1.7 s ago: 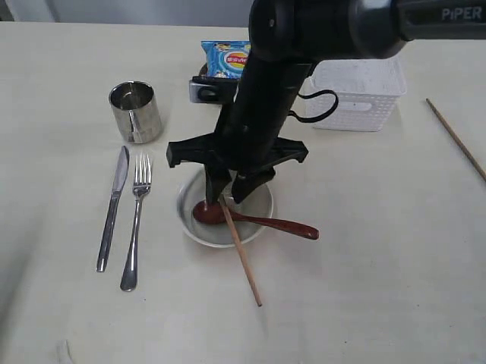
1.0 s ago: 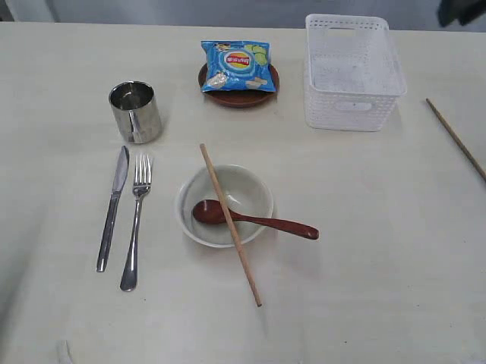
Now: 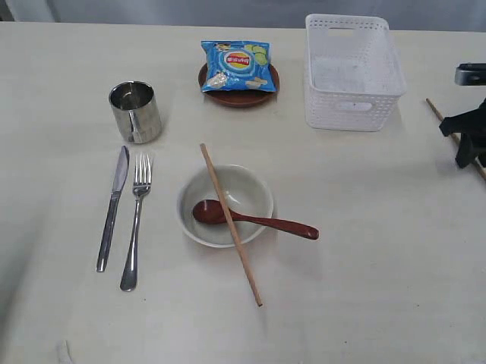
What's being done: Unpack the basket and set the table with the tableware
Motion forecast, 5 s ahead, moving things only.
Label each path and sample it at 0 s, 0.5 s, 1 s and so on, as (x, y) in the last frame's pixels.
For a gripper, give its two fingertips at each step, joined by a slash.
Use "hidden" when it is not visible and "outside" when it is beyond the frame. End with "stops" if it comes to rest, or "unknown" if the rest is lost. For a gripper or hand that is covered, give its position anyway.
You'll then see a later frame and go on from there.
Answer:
wooden chopstick: (464, 149) (468, 151) hidden (481, 67) (301, 86) (247, 194) (240, 197) (241, 207) (241, 212) (237, 214) (235, 215)
robot's right gripper: (459, 166)/(482, 166) (467, 169)/(473, 169) (484, 156)/outside (475, 65)/(479, 66) (298, 98)/(303, 99) (247, 202)/(251, 201) (238, 205)/(243, 205) (240, 214)/(244, 213) (234, 220)/(253, 218) (224, 214)/(248, 212) (239, 176)/(261, 171)

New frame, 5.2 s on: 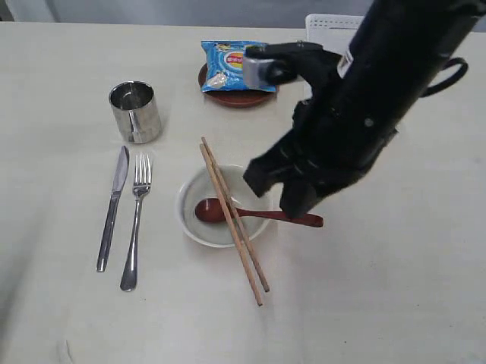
robot's right gripper: (283, 206)/(284, 205) (292, 335)/(292, 335) (269, 321)/(269, 321) (268, 312)/(268, 312) (285, 316)/(285, 316) (224, 312)/(224, 312) (234, 302)/(234, 302) (236, 294)/(236, 294) (238, 281)/(238, 281) (248, 173)/(248, 173) (345, 90)/(345, 90)

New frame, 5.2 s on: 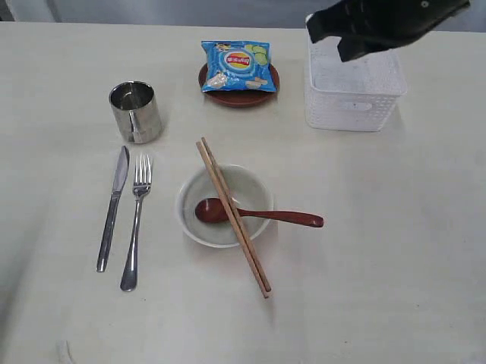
white plastic basket: (353, 74) (353, 74) (353, 74) (351, 78) (348, 82) (347, 83) stops
robot's right gripper: (343, 55)/(343, 55) (327, 44)/(327, 44) (327, 79)/(327, 79) (318, 98)/(318, 98) (315, 104)/(315, 104) (306, 99)/(306, 99) (320, 53)/(320, 53) outside outside outside outside

